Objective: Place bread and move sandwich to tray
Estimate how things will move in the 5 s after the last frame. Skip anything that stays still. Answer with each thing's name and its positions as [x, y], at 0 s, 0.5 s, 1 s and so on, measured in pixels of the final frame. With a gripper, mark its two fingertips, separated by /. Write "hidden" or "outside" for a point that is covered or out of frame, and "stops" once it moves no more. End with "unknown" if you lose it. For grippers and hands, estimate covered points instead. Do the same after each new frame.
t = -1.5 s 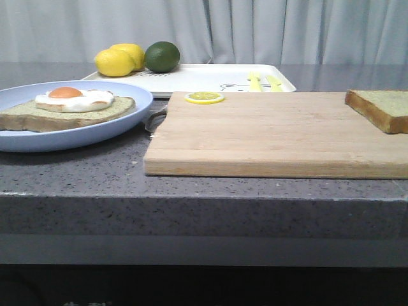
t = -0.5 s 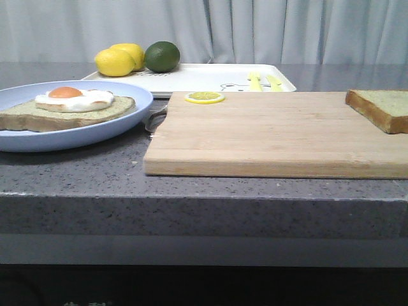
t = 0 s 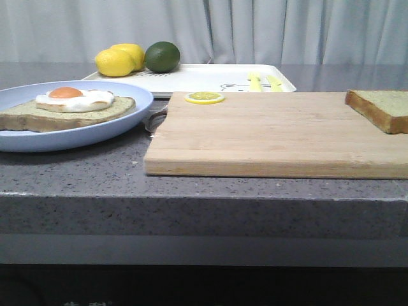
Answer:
plain bread slice: [397, 111] [397, 111] [397, 111] [397, 111] [397, 111] [397, 111] [397, 111] [385, 105] [370, 84] [243, 0] [82, 6]

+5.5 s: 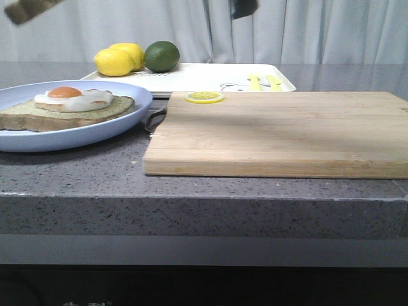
plain bread slice: [42, 1] [45, 31] [49, 62] [51, 83] [57, 86] stops
robot's right gripper: outside [103, 14]/[106, 21] [103, 37]/[112, 51] [90, 55]/[116, 79] [183, 41]/[209, 58] outside outside outside outside stops

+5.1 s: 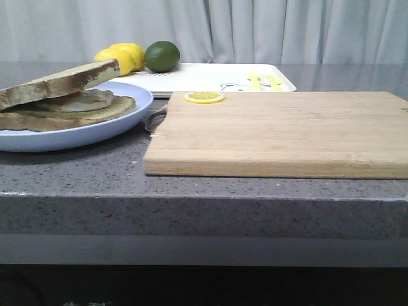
plain bread slice: [56, 85] [59, 87] [59, 87] [55, 87] [69, 29] [110, 19] [149, 26] [151, 50] [152, 54] stops
light blue plate: [59, 117] [59, 117] [59, 117] [55, 117] [73, 55] [114, 43] [152, 48] [150, 74] stops
toasted bread slice: [65, 114] [65, 114] [65, 114] [62, 114] [79, 53] [119, 40] [157, 45] [157, 71] stops
fried egg: [74, 99] [74, 99] [74, 99] [70, 99] hidden hidden hidden [159, 64] stops
robot's left gripper: outside outside outside outside outside [61, 4]/[63, 3] [91, 50]/[92, 49] [86, 65]/[94, 57] [75, 40]/[90, 25] outside outside

